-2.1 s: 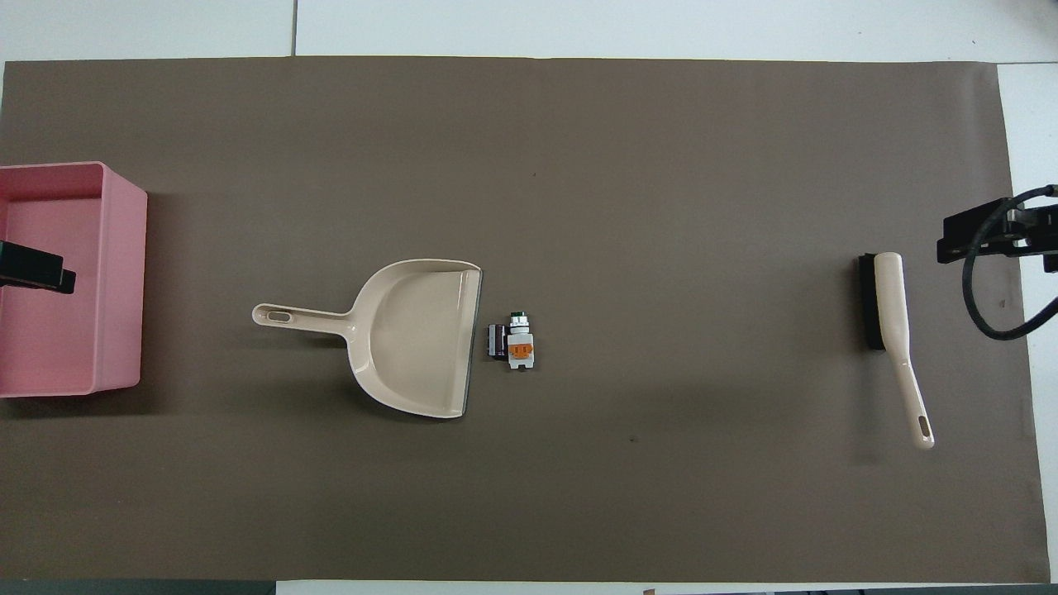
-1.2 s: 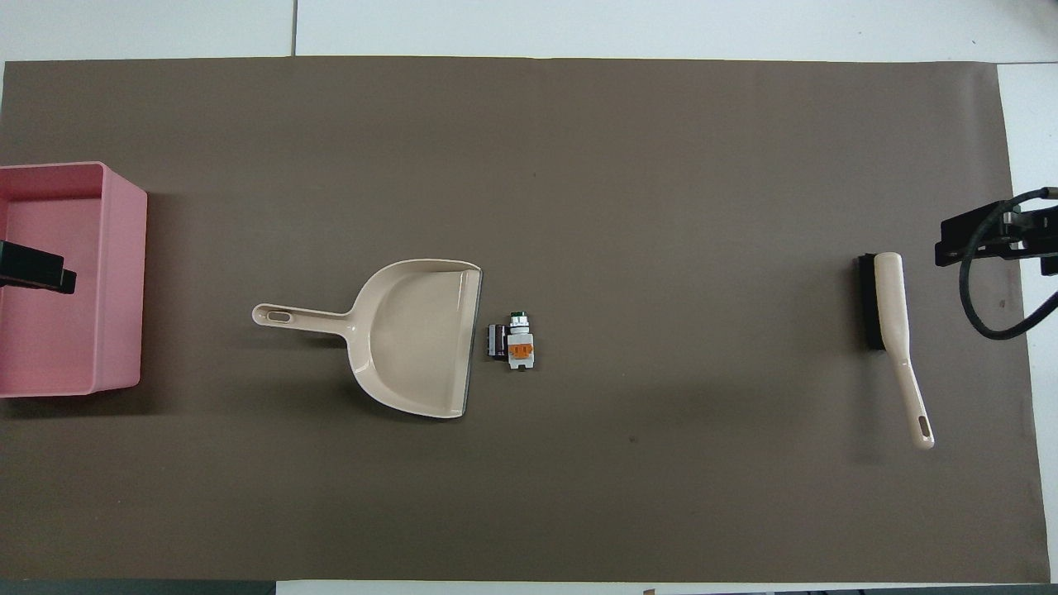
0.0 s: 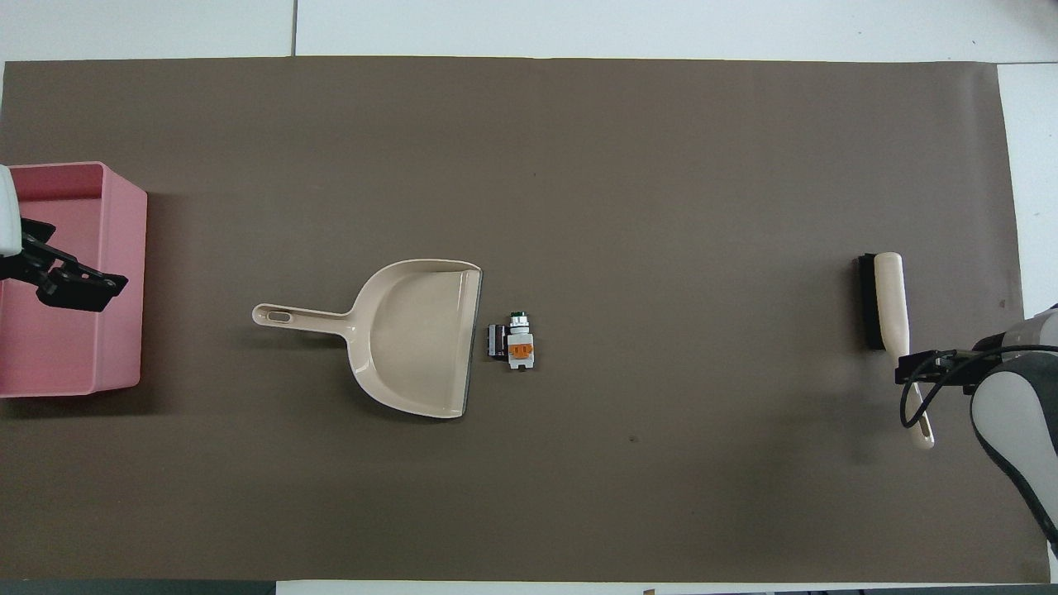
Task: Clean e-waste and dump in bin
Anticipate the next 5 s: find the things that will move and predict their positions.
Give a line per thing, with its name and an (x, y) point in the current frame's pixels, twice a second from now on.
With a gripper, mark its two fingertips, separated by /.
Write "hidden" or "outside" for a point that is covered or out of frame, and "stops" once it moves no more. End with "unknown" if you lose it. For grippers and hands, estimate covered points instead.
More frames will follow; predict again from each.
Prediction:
beige hand brush with black bristles: (893, 336) (893, 336) (893, 336) (894, 336) (890, 339) (820, 343) (713, 373) (627, 393) (572, 388) (514, 393) (451, 386)
white push-button switch with orange and green parts: (521, 342) (521, 342) (521, 342) (521, 342) (521, 342) (521, 342) (521, 342) (521, 342) (514, 342) (482, 343) (423, 338)
black cylindrical capacitor: (498, 340) (498, 340) (498, 340) (498, 340) (498, 340) (498, 340) (498, 340) (498, 340) (491, 340) (459, 340) (379, 345)
robot's left gripper: (114, 282)/(45, 234) (189, 327)/(161, 257) (259, 344)/(247, 277) (310, 354)/(301, 296) (319, 353)/(311, 311) (318, 341)/(314, 320) (307, 350)/(306, 328) (318, 357)/(318, 335) stops
robot's right gripper: (965, 384)/(901, 375) (949, 390)/(889, 383) (935, 392)/(890, 386) (919, 393)/(897, 390) (914, 392)/(897, 390) (851, 387)/(831, 385) (732, 435)/(712, 437) (649, 450)/(630, 453) (597, 441)/(579, 443) (549, 444)/(531, 448) (463, 442)/(445, 444)

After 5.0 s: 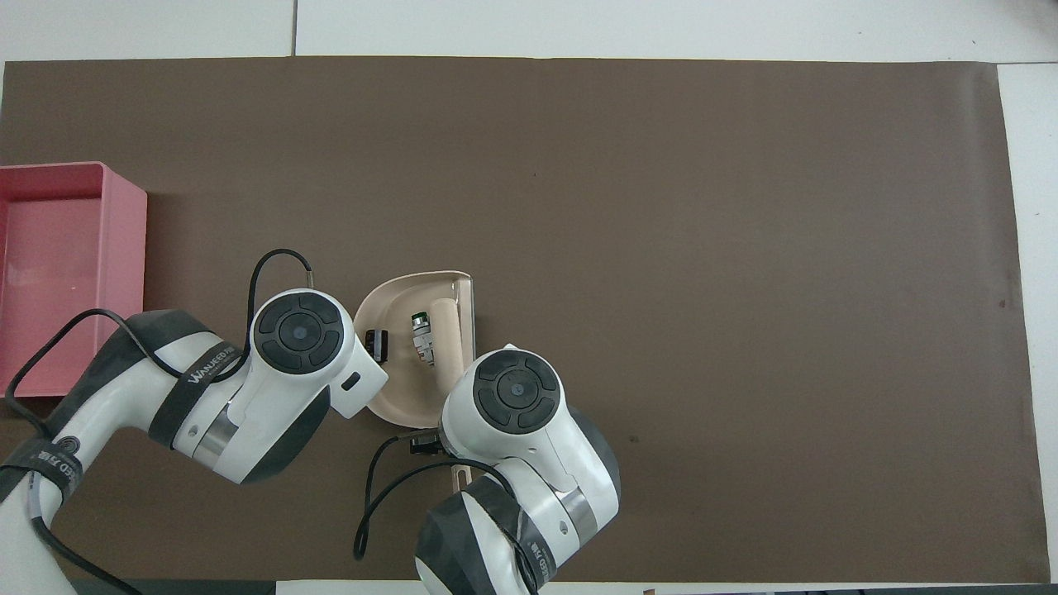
beige dustpan: (398, 349) (393, 345) (380, 339) (342, 327) (277, 317) (186, 315) (69, 310) (3, 302) hidden hidden hidden
beige hand brush with black bristles: (451, 387) (448, 383) (576, 345) (773, 299) (871, 291) (884, 302) (906, 317) (898, 323) (892, 327) stops
white push-button switch with orange and green parts: (423, 339) (416, 335) (409, 327) (371, 317) (312, 306) (228, 303) (104, 298) (10, 294) hidden hidden hidden
black cylindrical capacitor: (377, 345) (398, 337) (386, 329) (345, 323) (287, 316) (202, 312) (99, 311) hidden hidden hidden (101, 299)
robot's left gripper: (317, 362)/(317, 340) (315, 359)/(315, 337) (305, 350)/(305, 328) (275, 340)/(275, 318) (199, 333)/(200, 309) (93, 333)/(93, 307) outside outside outside outside outside
robot's right gripper: (466, 442)/(448, 445) (462, 442)/(444, 444) (590, 406)/(569, 405) (810, 346)/(788, 345) (911, 353)/(893, 353) (906, 358)/(887, 359) (930, 372)/(913, 372) (919, 376)/(902, 376) (918, 377)/(897, 378) (942, 343)/(881, 349) (929, 280)/(858, 283)

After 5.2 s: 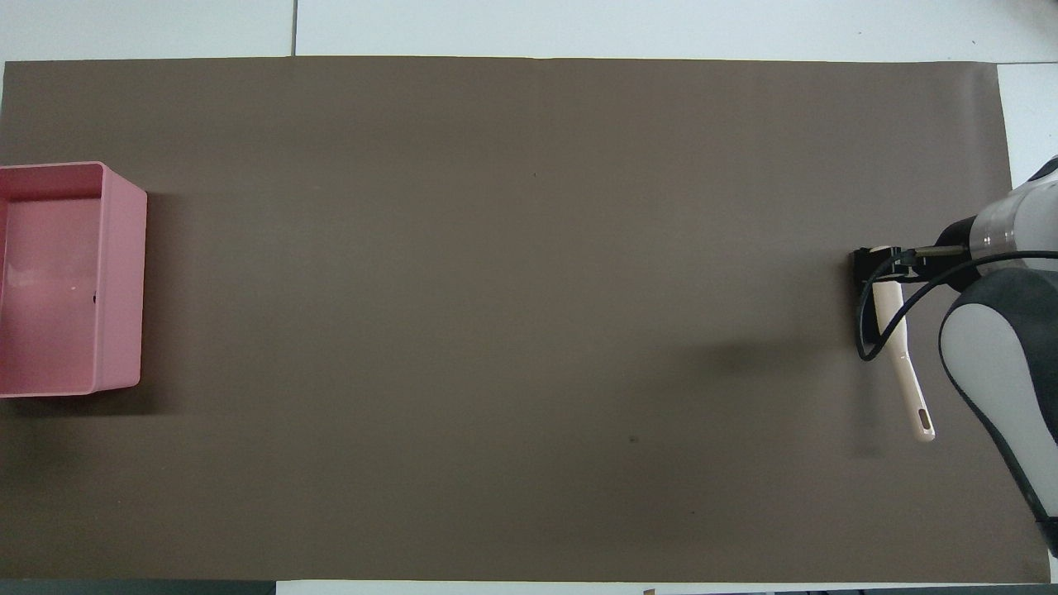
beige dustpan: hidden hidden hidden hidden (0, 273) (10, 284) (91, 294) (232, 312) (301, 311) (354, 309) (376, 315)
robot's left gripper: outside outside outside outside outside outside outside (174, 309)/(178, 284) (223, 313)/(225, 289) (276, 315)/(277, 292) (301, 320)/(302, 298)
robot's right gripper: (936, 272)/(860, 271) (992, 264)/(903, 255) (1013, 273)/(919, 260) (1005, 273)/(912, 262) (1008, 273)/(915, 261) (1025, 256)/(930, 242) (1019, 253)/(925, 241) (1022, 233)/(928, 222) stops

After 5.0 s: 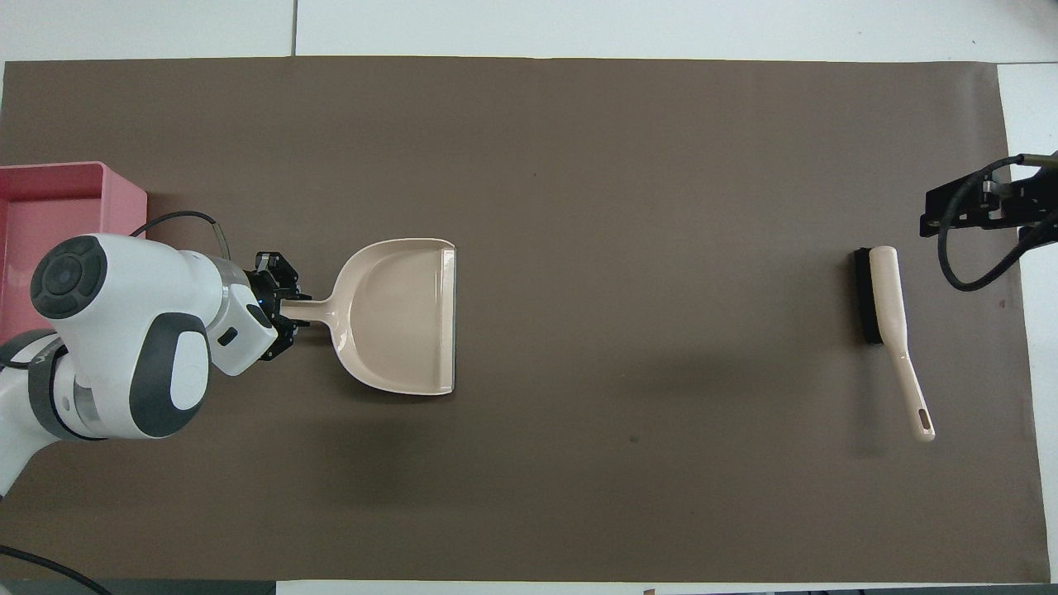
robot's left gripper: (301, 320)/(302, 298) (299, 320)/(301, 295) (260, 306)/(259, 273) (171, 313)/(157, 265) (180, 317)/(136, 272) (188, 303)/(131, 286) (164, 292)/(100, 282) (109, 292)/(32, 282) (42, 312)/outside (41, 286)/outside (37, 291)/outside
robot's right gripper: (1022, 236)/(928, 225) (1022, 263)/(928, 251) (1023, 268)/(929, 257) (1029, 262)/(933, 254) (1015, 259)/(919, 254) stops

